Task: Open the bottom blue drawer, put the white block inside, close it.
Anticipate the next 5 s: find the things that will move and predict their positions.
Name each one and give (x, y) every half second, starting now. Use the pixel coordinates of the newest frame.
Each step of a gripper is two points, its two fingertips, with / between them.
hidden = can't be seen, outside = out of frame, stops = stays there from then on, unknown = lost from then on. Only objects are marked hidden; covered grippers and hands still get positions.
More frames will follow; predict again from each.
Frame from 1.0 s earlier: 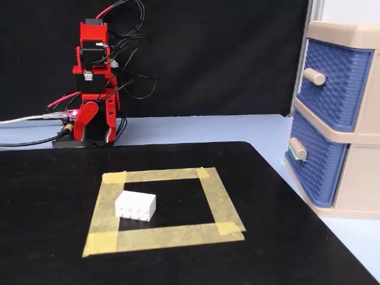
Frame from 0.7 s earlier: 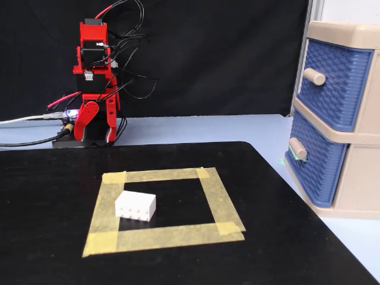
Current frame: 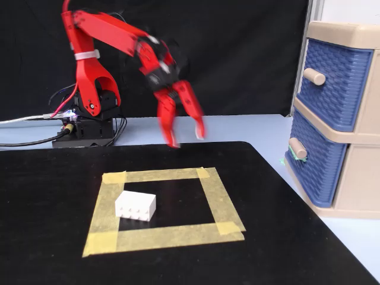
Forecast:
white block: (135, 206) (135, 206) (135, 206) (135, 206) (135, 206) (135, 206) (135, 206) (136, 206) (139, 205) (168, 172) (213, 118)
blue drawer with green-marked handle: (360, 159) (360, 159) (360, 159) (331, 156) (302, 153) (285, 151) stops
red robot gripper: (175, 147)/(202, 138) (263, 163)/(273, 135) (290, 160)/(299, 129) (247, 161)/(256, 135) (204, 162)/(214, 140) (161, 146)/(180, 131) (131, 136)/(159, 131) (125, 172)/(148, 169) (124, 205)/(145, 192) (152, 185)/(175, 169) (199, 130)/(225, 116)

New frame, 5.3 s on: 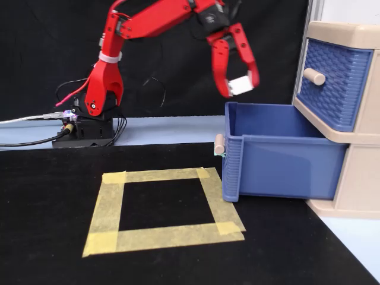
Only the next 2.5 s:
blue drawer with green-marked handle: (285, 151) (286, 152) (287, 152) (289, 152) (325, 156) (362, 159)
red robot gripper: (228, 96)/(255, 84) (214, 110)/(244, 103) (201, 124)/(232, 121) (187, 138)/(221, 140) (159, 129)/(195, 130) (131, 119)/(170, 121)

